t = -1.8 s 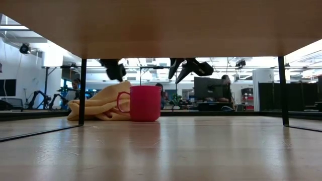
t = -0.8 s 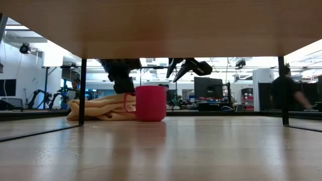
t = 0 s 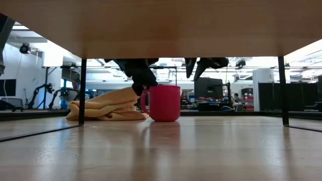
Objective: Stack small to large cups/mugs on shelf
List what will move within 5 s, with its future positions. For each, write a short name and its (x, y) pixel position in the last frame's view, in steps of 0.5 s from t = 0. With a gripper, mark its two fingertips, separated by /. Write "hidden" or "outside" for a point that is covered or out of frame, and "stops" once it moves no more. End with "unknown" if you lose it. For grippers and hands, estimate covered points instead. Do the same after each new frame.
pink plastic mug: (163, 104) (163, 104) (167, 104) (178, 104) (182, 104) (180, 104) (181, 103) (184, 101) (201, 72) hidden hidden
left gripper: (146, 95)/(157, 85) (141, 97)/(145, 90) (147, 103)/(151, 99) (160, 95)/(168, 90) (160, 91)/(170, 85) (154, 94)/(164, 92) (154, 94)/(164, 93) (153, 95)/(162, 94) (151, 94)/(160, 92) (149, 92)/(160, 90) (148, 92)/(159, 90)
right gripper: (188, 78)/(194, 81) (180, 76)/(187, 80) (188, 80)/(195, 83) (194, 84)/(201, 84) (194, 84)/(201, 85) (192, 90)/(197, 92) (193, 96)/(197, 98) (193, 93)/(198, 95) (208, 64)/(213, 65) outside outside

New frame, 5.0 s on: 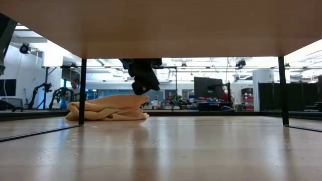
left gripper: (148, 92)/(159, 90) (148, 92)/(160, 90) (148, 92)/(160, 89) (148, 92)/(160, 89) (148, 92)/(160, 89) (148, 92)/(160, 89) (143, 82)/(153, 78) outside outside outside outside

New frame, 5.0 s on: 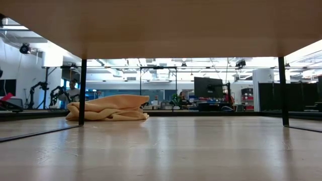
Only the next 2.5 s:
left gripper: outside (72, 51)/(76, 48) (78, 54)/(82, 52) (82, 65)/(86, 63) stops
right gripper: outside outside (241, 50)/(245, 51) (238, 64)/(243, 64) stops

